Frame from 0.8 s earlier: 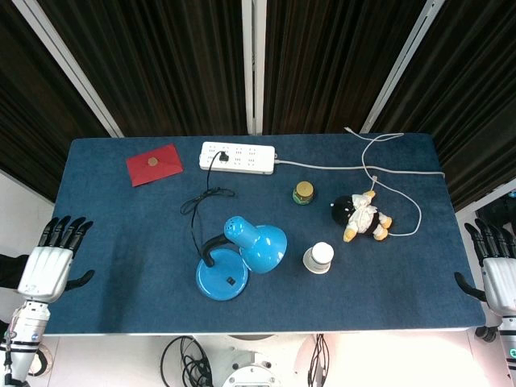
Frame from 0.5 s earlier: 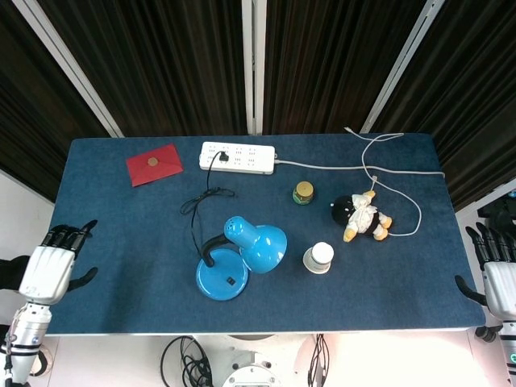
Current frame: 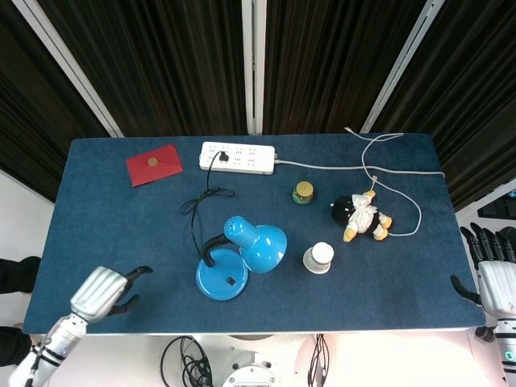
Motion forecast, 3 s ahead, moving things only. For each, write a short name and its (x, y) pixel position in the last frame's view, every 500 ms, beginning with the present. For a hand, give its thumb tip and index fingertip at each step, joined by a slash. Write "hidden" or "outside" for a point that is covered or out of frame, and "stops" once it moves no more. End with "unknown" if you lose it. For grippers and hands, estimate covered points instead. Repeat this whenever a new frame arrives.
left robot hand: (137, 297)/(152, 271) (181, 302)/(203, 277) (208, 305)/(234, 281) (208, 305)/(234, 282) (208, 305)/(234, 282) (208, 306)/(233, 282) (188, 299)/(207, 275)
right robot hand: (452, 277)/(462, 228) (458, 275)/(470, 227) (462, 274)/(475, 225) stops

